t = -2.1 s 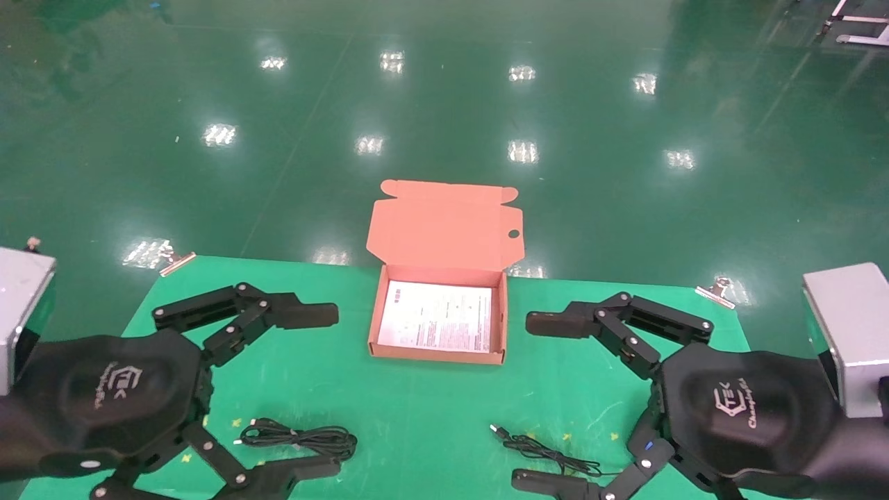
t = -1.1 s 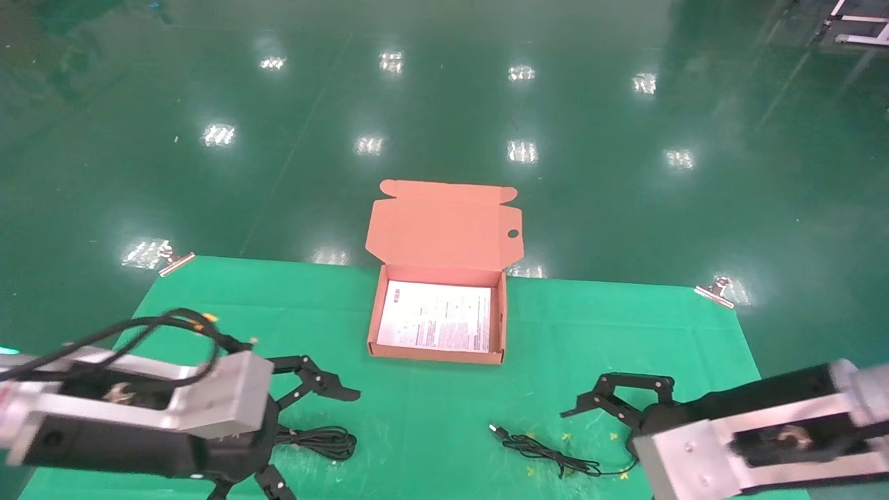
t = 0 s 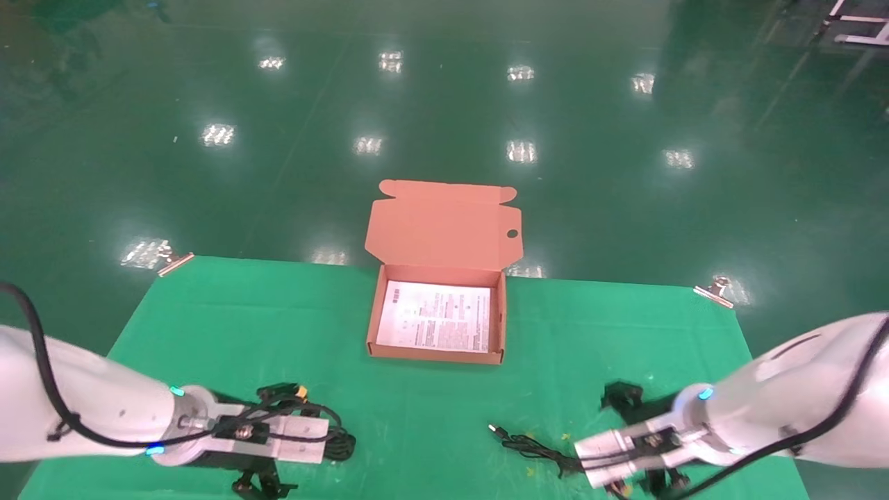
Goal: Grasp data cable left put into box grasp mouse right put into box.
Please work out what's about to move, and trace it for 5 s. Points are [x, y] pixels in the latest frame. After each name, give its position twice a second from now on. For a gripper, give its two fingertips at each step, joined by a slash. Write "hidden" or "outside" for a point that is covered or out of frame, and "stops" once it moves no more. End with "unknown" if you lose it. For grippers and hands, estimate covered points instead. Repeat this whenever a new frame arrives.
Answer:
coiled black data cable: [297, 439] [297, 439] [297, 439] [297, 439] [298, 431] [301, 391] [304, 351] [319, 275] [353, 147] [307, 159] [261, 171]
black wired mouse: hidden hidden hidden hidden hidden hidden hidden [583, 302] [461, 162] [455, 199] [449, 236]
robot's left gripper: [286, 489]/[304, 427] [290, 489]/[299, 431] [295, 474]/[296, 420] [295, 470]/[296, 418] [298, 465]/[298, 426] [300, 454]/[300, 437] [300, 428]/[300, 420] [321, 287]/[321, 280] [347, 177]/[346, 169] [309, 178]/[308, 171] [241, 187]/[239, 180]
robot's right gripper: [633, 496]/[600, 436] [601, 490]/[584, 431] [577, 493]/[567, 435] [573, 490]/[564, 436] [571, 481]/[565, 445] [569, 470]/[566, 456] [576, 431]/[575, 427] [561, 227]/[561, 224] [457, 83]/[457, 79] [440, 96]/[440, 92] [427, 181]/[427, 178]

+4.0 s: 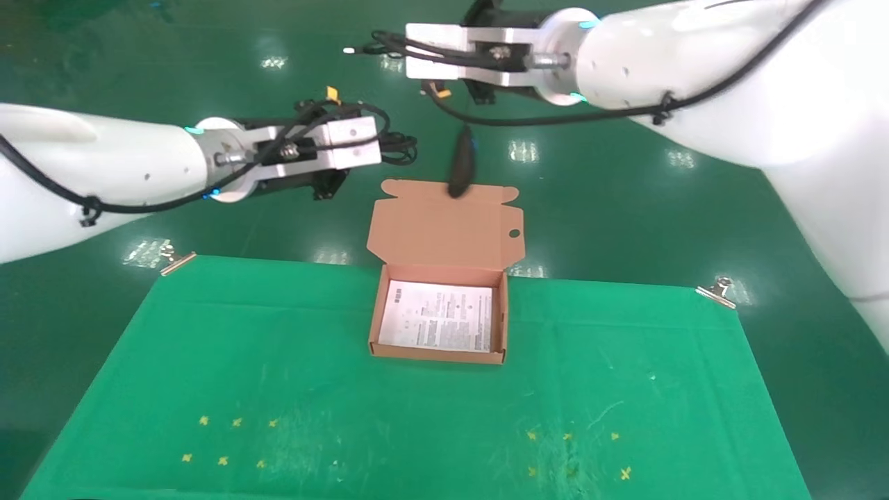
coiled black data cable: [353, 147] [307, 159] [261, 171] [234, 178] [234, 178] [235, 178] [283, 203] [332, 228] [410, 269] [449, 294] [449, 300]
black wired mouse: [461, 162] [455, 199] [449, 236] [441, 270] [428, 299] [415, 328] stops
robot's left gripper: [347, 177]/[346, 169] [309, 178]/[308, 171] [241, 187]/[239, 180] [228, 189]/[226, 182] [228, 189]/[226, 182] [228, 189]/[226, 182] [254, 204]/[253, 196] [325, 237]/[324, 231] [398, 273]/[398, 267] [435, 294]/[435, 288] [437, 294]/[437, 284]
robot's right gripper: [457, 83]/[457, 79] [440, 96]/[440, 92] [427, 181]/[427, 178] [409, 223]/[409, 220] [416, 261]/[417, 258] [432, 291]/[433, 288] [440, 307]/[440, 304] [472, 294]/[475, 282] [541, 289]/[549, 257] [581, 297]/[593, 247] [583, 292]/[595, 238]

